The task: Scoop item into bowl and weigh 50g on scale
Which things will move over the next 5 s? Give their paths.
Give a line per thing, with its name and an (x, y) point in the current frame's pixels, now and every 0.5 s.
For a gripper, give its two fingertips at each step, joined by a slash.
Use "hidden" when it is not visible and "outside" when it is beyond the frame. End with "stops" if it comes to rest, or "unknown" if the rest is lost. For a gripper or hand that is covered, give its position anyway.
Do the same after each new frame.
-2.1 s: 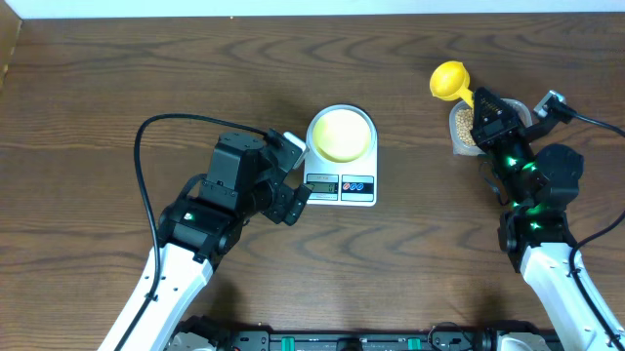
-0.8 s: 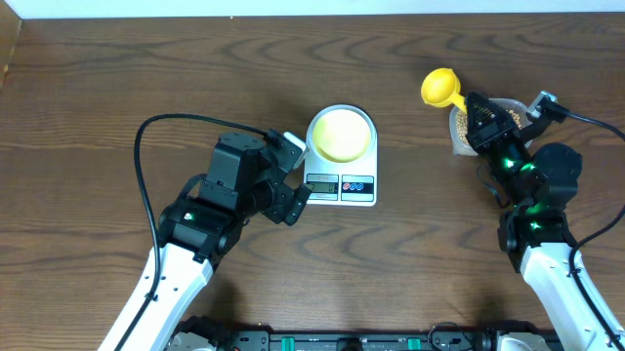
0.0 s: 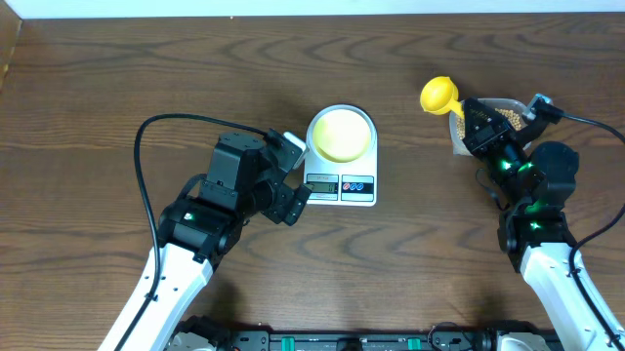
yellow plastic scoop: (442, 98) (443, 105) (444, 112) (447, 117) (460, 113) (474, 109) (490, 108) (503, 116) stops
robot's right gripper: (467, 101)/(467, 101) (468, 100)/(468, 100) (466, 108)/(466, 108) (464, 118)/(464, 118) (472, 115)/(472, 115) (477, 100)/(477, 100) (497, 107)/(497, 107) (508, 113)/(508, 113) (503, 117)/(503, 117) stops

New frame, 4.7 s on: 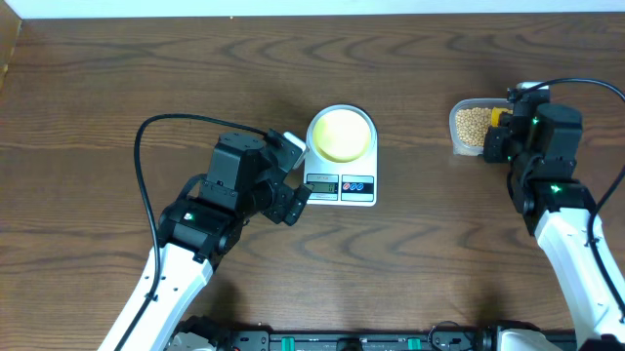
robot's right gripper: (502, 117)/(502, 117) (499, 114)/(499, 114) (505, 114)/(505, 114) (502, 118)/(502, 118) (499, 119)/(499, 119) (492, 122)/(492, 122) (487, 123)/(487, 123) (490, 123)/(490, 123) (498, 122)/(498, 122) (507, 123)/(507, 123) (513, 122)/(513, 122)

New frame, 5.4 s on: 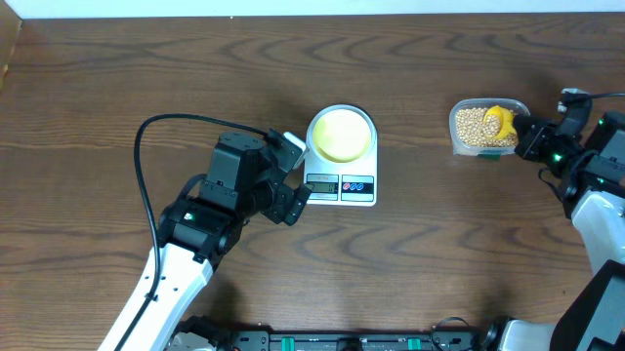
yellow plastic scoop: (501, 123) (512, 124) (509, 121) (481, 110) (440, 107) (413, 103) (390, 105) (371, 111) (360, 114) (355, 116) (355, 114)
robot's right gripper: (516, 117)/(516, 117) (533, 119)/(533, 119) (534, 117)/(534, 117) (507, 106)/(507, 106) (464, 101)/(464, 101) (436, 95)/(436, 95) (410, 98)/(410, 98) (390, 103)/(390, 103) (376, 108)/(376, 108) (369, 111)/(369, 111) (368, 112)/(368, 112)

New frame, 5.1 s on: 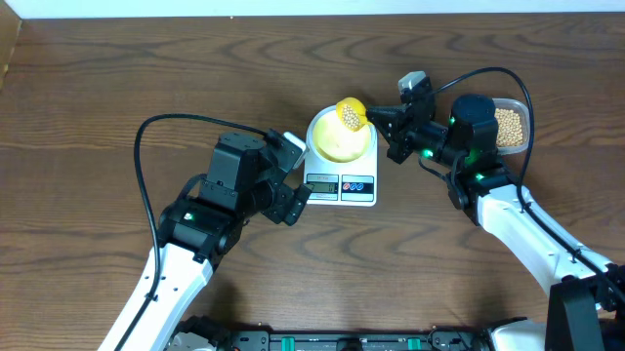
yellow plastic scoop: (355, 114) (355, 112) (355, 111) (355, 110) (355, 109) (354, 108) (396, 100) (464, 98) (500, 112) (500, 119) (493, 120)
robot's right gripper: (368, 112)/(368, 112) (368, 112)/(368, 112) (368, 112)/(368, 112) (368, 112)/(368, 112) (367, 113)/(367, 113) (365, 113)/(365, 113) (393, 99)/(393, 99) (474, 100)/(474, 100) (504, 115)/(504, 115) (500, 121)/(500, 121) (486, 122)/(486, 122)

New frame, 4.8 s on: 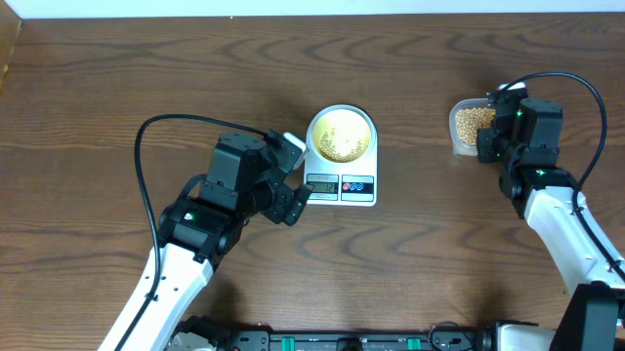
yellow plastic scoop: (496, 120) (487, 121) (490, 122) (492, 124) (485, 122) (477, 119) (469, 117) (433, 117) (397, 116) (371, 118) (358, 118)
robot's right gripper: (494, 120)/(494, 120) (482, 122)/(482, 122) (496, 122)/(496, 122) (508, 120)/(508, 120) (509, 114)/(509, 114) (507, 110)/(507, 110) (493, 111)/(493, 111) (450, 109)/(450, 109) (419, 105)/(419, 105) (384, 111)/(384, 111) (371, 115)/(371, 115)

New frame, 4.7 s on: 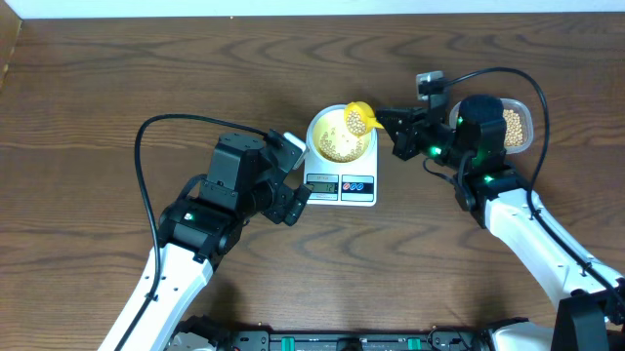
yellow plastic scoop: (362, 119) (355, 118) (352, 116) (352, 115) (368, 107) (416, 105) (480, 110) (500, 116) (502, 119) (499, 120) (495, 121)
robot's right gripper: (378, 112)/(378, 112) (368, 117)/(368, 117) (362, 120)/(362, 120) (361, 120)/(361, 120) (374, 111)/(374, 111) (425, 102)/(425, 102) (485, 105)/(485, 105) (506, 118)/(506, 118) (504, 121)/(504, 121) (496, 124)/(496, 124) (485, 128)/(485, 128)

